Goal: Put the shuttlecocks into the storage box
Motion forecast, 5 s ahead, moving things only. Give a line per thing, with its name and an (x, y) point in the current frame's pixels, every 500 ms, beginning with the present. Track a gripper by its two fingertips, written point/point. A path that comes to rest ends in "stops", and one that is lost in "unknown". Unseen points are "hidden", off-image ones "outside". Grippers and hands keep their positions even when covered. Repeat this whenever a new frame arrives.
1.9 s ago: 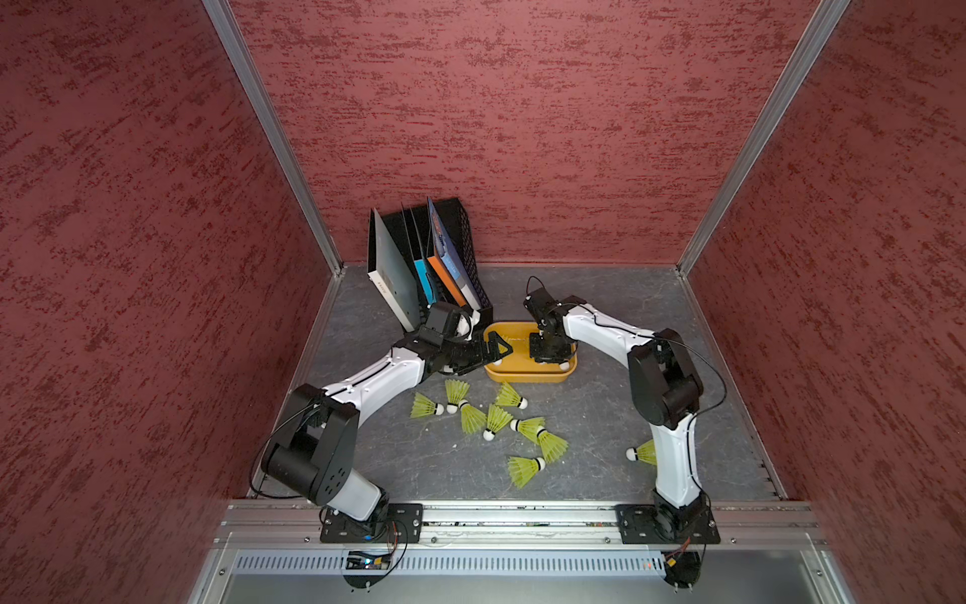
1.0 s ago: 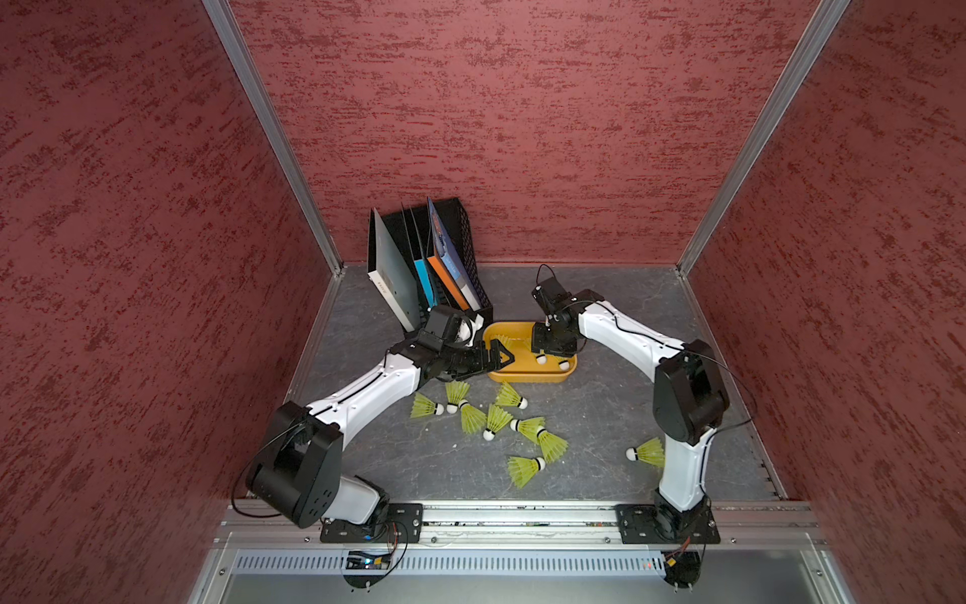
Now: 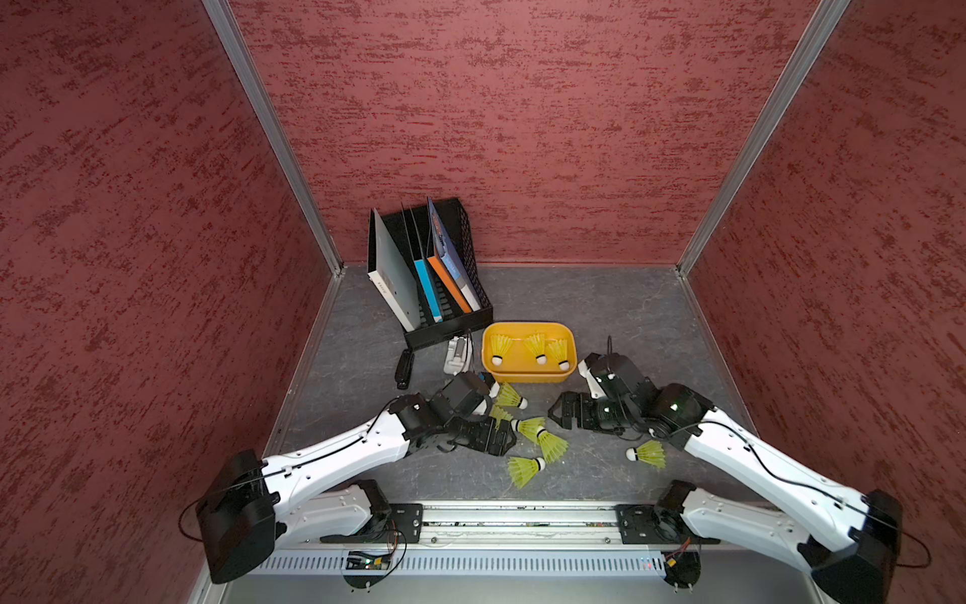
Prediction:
yellow shuttlecock: (497, 421) hidden hidden hidden hidden (503, 426) (507, 406) (511, 363) (518, 352) stops
robot's left gripper: (481, 432)/(515, 441) (479, 439)/(510, 451) (482, 437)/(506, 450) (484, 435)/(503, 447) (489, 436)/(499, 442) (490, 437)/(499, 443) (498, 432)/(507, 436) (511, 378)/(521, 376) (514, 369)/(523, 367) stops
robot's right gripper: (548, 415)/(583, 420) (543, 425)/(575, 428) (545, 428)/(576, 434) (542, 426)/(573, 433) (541, 427)/(572, 434) (540, 426)/(571, 433) (536, 399)/(568, 404) (548, 358)/(581, 370) (550, 345)/(582, 359) (548, 343)/(579, 357) (545, 333)/(574, 350)

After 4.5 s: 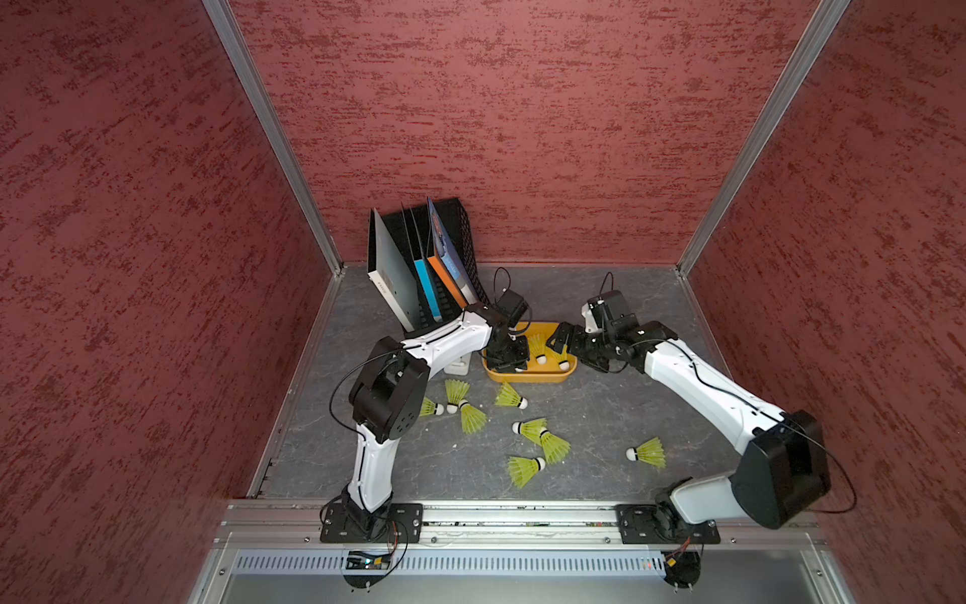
robot's left gripper: (516, 370)/(525, 368) (513, 371)/(523, 369) (513, 366)/(525, 364) (511, 369)/(524, 367) (514, 361)/(525, 359) (510, 362)/(525, 361) (502, 362)/(533, 360) (496, 354)/(533, 351) (485, 367)/(523, 363) (487, 415)/(526, 411) (461, 442)/(498, 437)
robot's right gripper: (548, 343)/(579, 357) (545, 333)/(574, 350) (544, 333)/(573, 350) (544, 333)/(573, 350) (544, 334)/(573, 351) (544, 335)/(573, 352) (546, 333)/(574, 349) (554, 337)/(583, 354) (551, 362)/(584, 375) (550, 417)/(583, 413) (544, 468)/(575, 448)

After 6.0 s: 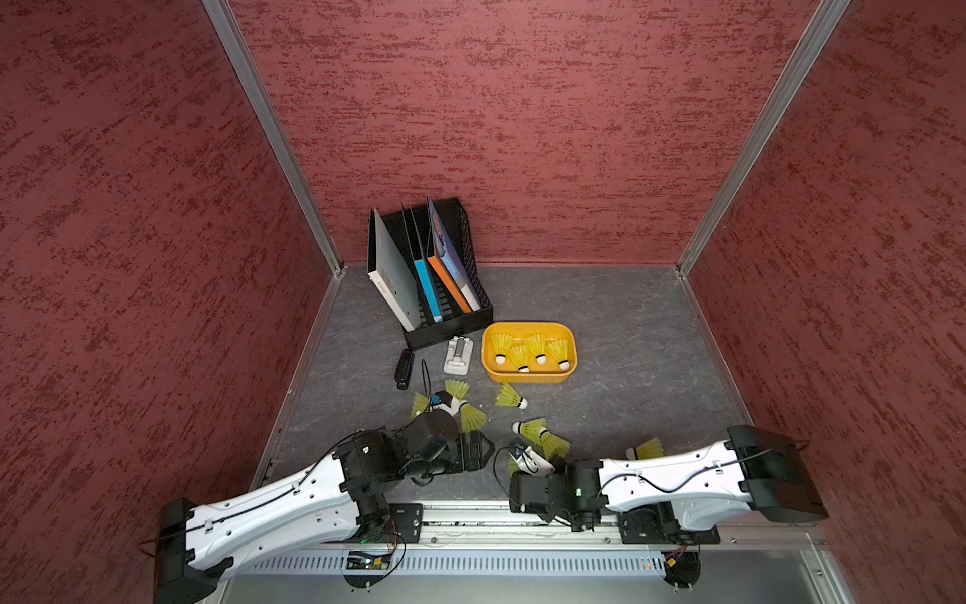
yellow shuttlecock: (525, 470) hidden (510, 444) (508, 447) (510, 438) (509, 432) (507, 425) (514, 383) (532, 355) stops
robot's left gripper: (458, 454)/(493, 449) (458, 454)/(493, 449) (459, 451)/(494, 446) (459, 451)/(494, 446) (457, 456)/(492, 449) (457, 456)/(492, 449) (459, 455)/(494, 447) (470, 426)/(503, 416) (482, 384)/(513, 374) (495, 374)/(526, 364) (495, 373)/(526, 363)
robot's right gripper: (531, 494)/(550, 472) (520, 478)/(538, 458) (514, 463)/(534, 443) (513, 462)/(528, 446) (515, 456)/(529, 442) (515, 449)/(524, 440) (513, 443)/(521, 436) (513, 403)/(523, 399) (535, 371)/(545, 370) (538, 372)/(548, 372) (533, 364)/(543, 364)

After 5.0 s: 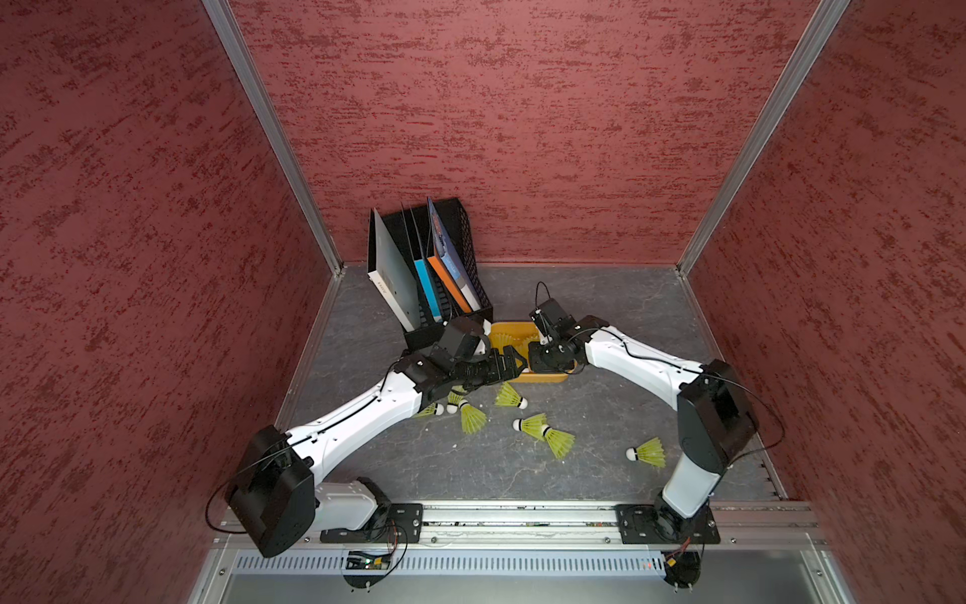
robot's left gripper: (495, 373)/(526, 363) (494, 374)/(525, 365) (494, 375)/(526, 365) (486, 373)/(518, 362) (484, 374)/(516, 362) (484, 374)/(516, 362) (484, 374)/(516, 362) (482, 375)/(514, 364) (474, 383)/(507, 374) (495, 398)/(526, 412) (506, 407)/(523, 441)
robot's right gripper: (533, 363)/(543, 364) (536, 361)/(546, 362) (536, 363)/(546, 363) (533, 365)/(543, 366) (529, 364)/(542, 365) (527, 365)/(544, 366) (526, 360)/(547, 361) (531, 352)/(554, 353) (526, 379)/(563, 375) (542, 441)/(578, 430) (549, 454)/(583, 449)

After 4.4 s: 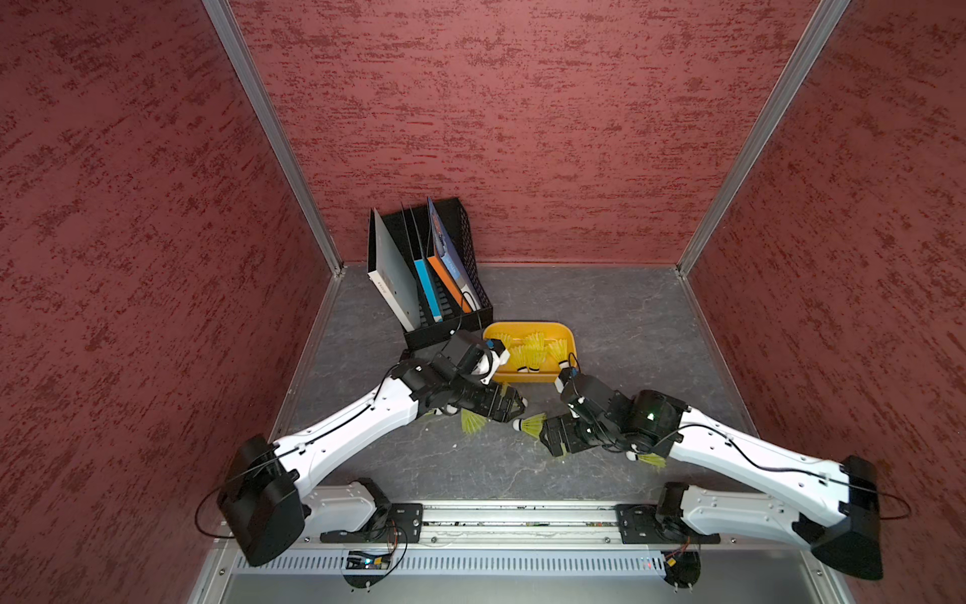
yellow shuttlecock: (531, 426) (531, 426) (531, 426) (531, 426) (532, 425) (533, 424) (534, 422) (535, 420) (535, 413) (534, 394) (526, 365)
yellow shuttlecock: (557, 441) (557, 441) (557, 441) (557, 441) (558, 439) (559, 434) (562, 424) (564, 415) (566, 409) (566, 414) (566, 419)
robot's left gripper: (491, 399)/(522, 410) (505, 407)/(523, 441) (509, 408)/(524, 444) (510, 412)/(522, 446) (513, 414)/(521, 440) (518, 413)/(524, 432) (520, 417)/(525, 435) (521, 422)/(523, 431) (524, 420)/(527, 430) (528, 407)/(533, 416) (509, 372)/(518, 375)
robot's right gripper: (541, 439)/(578, 428) (548, 452)/(582, 446) (549, 453)/(584, 453) (548, 458)/(583, 463) (547, 454)/(582, 463) (547, 448)/(581, 462) (546, 449)/(580, 463) (546, 448)/(580, 463) (545, 445)/(579, 457) (542, 416)/(576, 425) (550, 353)/(584, 361)

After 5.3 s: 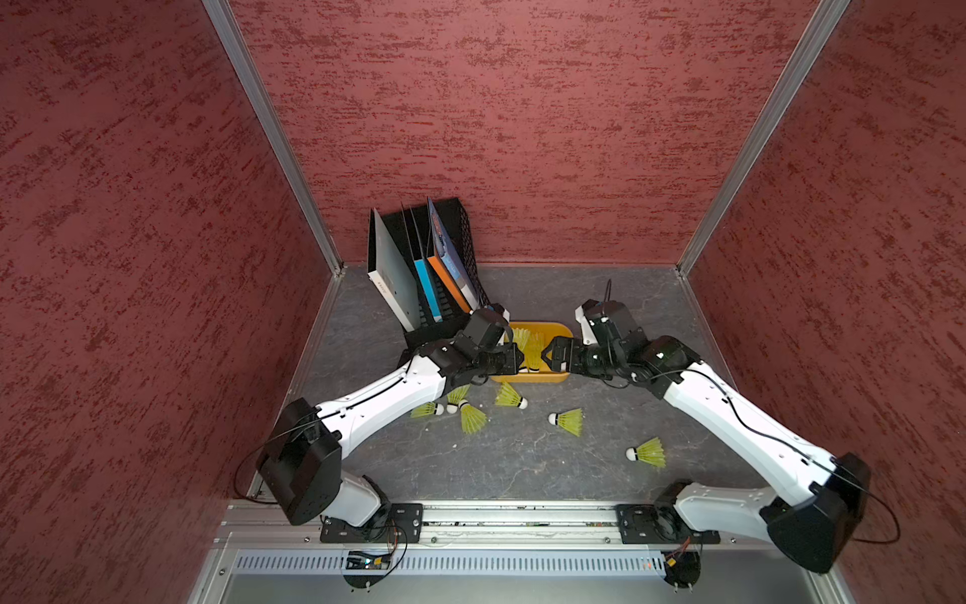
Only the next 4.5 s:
yellow shuttlecock: (518, 344) (513, 347) (509, 349) (507, 350) (505, 352) stops
robot's left gripper: (513, 358)/(522, 358) (500, 361)/(509, 359) (500, 360)/(509, 358) (498, 362)/(507, 360) (498, 362)/(508, 360) (492, 364)/(507, 361) (486, 359)/(512, 355) (475, 345)/(512, 340) (460, 360)/(498, 357) (457, 401)/(492, 397)
robot's right gripper: (543, 355)/(578, 362) (534, 352)/(568, 359) (525, 350)/(558, 357) (522, 341)/(555, 350) (523, 341)/(555, 351) (523, 341)/(556, 351) (524, 342)/(556, 352) (530, 344)/(562, 353) (527, 379)/(556, 379) (531, 402)/(552, 388)

